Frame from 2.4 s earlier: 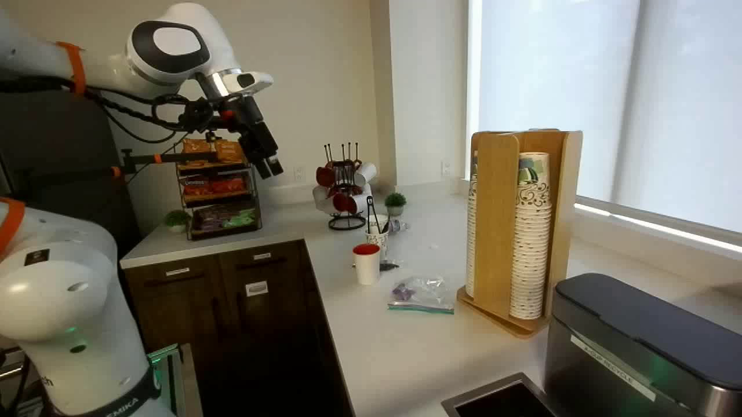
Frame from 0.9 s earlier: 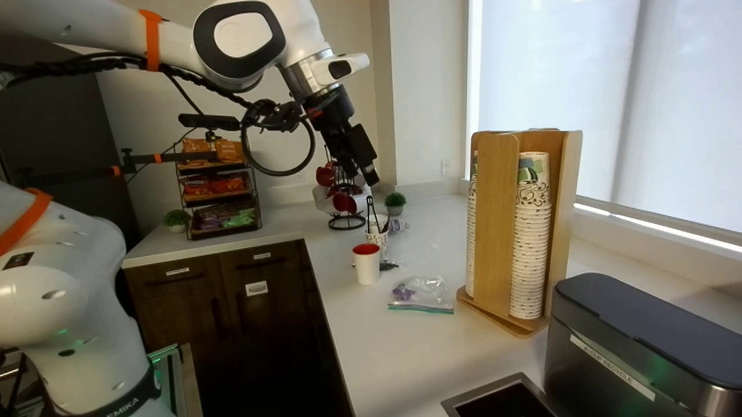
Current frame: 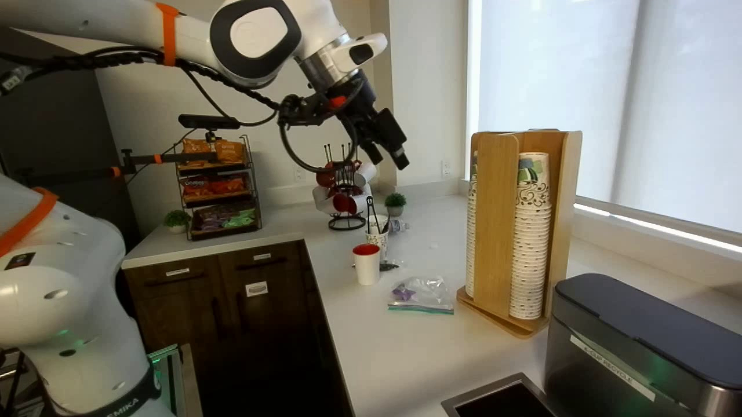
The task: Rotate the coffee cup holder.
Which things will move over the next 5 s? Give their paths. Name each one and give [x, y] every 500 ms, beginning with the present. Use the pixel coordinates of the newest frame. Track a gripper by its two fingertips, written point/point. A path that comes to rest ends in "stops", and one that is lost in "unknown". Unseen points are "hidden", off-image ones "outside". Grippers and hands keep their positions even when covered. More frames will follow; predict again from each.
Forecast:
gripper: [404, 167]/[380, 164] [477, 150]/[440, 147] [521, 139]/[480, 137] [513, 134]/[470, 134] [519, 131]/[474, 131] [513, 137]/[470, 137] [525, 147]/[482, 146] [516, 151]/[474, 149] [518, 151]/[477, 150] [519, 145]/[478, 146] [503, 144]/[462, 143]

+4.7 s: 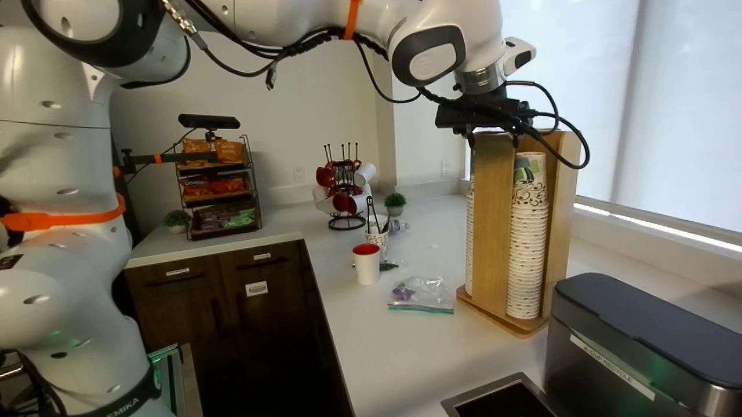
patterned paper cup: [529, 177] [527, 177] [526, 177] [526, 177] [526, 177] [526, 177] [517, 177] [513, 177] [509, 177] stops
gripper: [515, 147]/[474, 147] [495, 136]/[455, 136] [514, 146]/[473, 147] [522, 144]/[482, 144] [520, 158]/[482, 157] [515, 165]/[478, 163] [502, 155]/[466, 154] [484, 143]/[450, 141] [513, 127]/[479, 128] [523, 139]/[489, 138] [525, 134]/[492, 132]

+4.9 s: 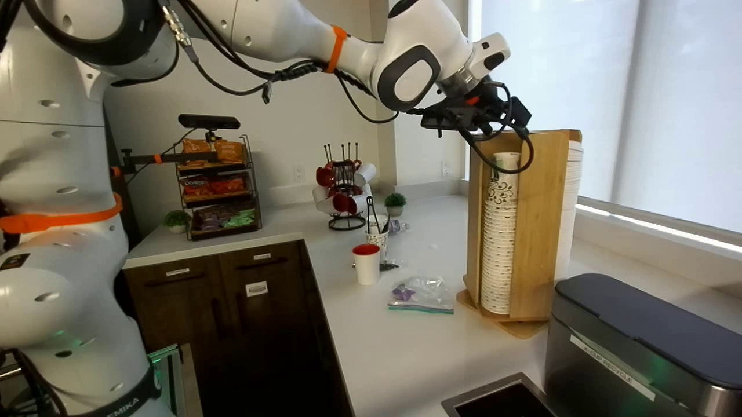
gripper: [524, 136]/[491, 134] [535, 102]/[497, 107] [531, 107]/[485, 126] [521, 126]/[478, 150] [518, 126]/[480, 155] [501, 121]/[470, 152] [507, 115]/[480, 148] [495, 122]/[473, 151] [503, 126]/[482, 154] [514, 140]/[499, 164] [514, 140]/[504, 158]

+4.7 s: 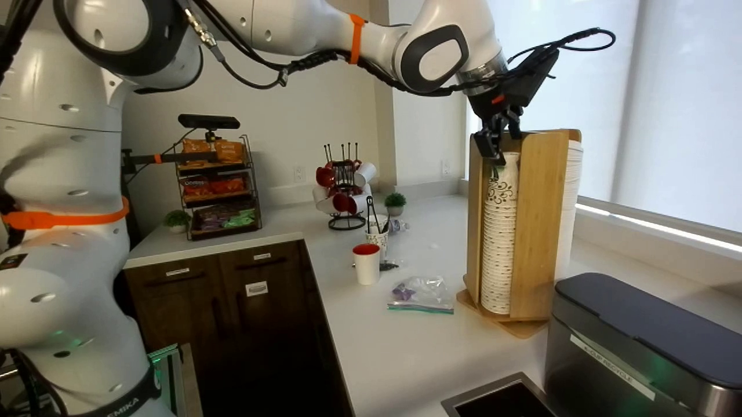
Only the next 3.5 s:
patterned paper cup: [506, 177] [506, 177] [506, 177] [506, 177] [506, 174] [509, 151] [500, 103] [484, 143]
gripper: [516, 141]/[502, 165] [512, 140]/[502, 157] [503, 148]/[495, 160] [500, 157]/[496, 163] [501, 159]/[500, 161] [510, 129]/[510, 130] [511, 84]/[510, 86] [468, 62]/[467, 64]

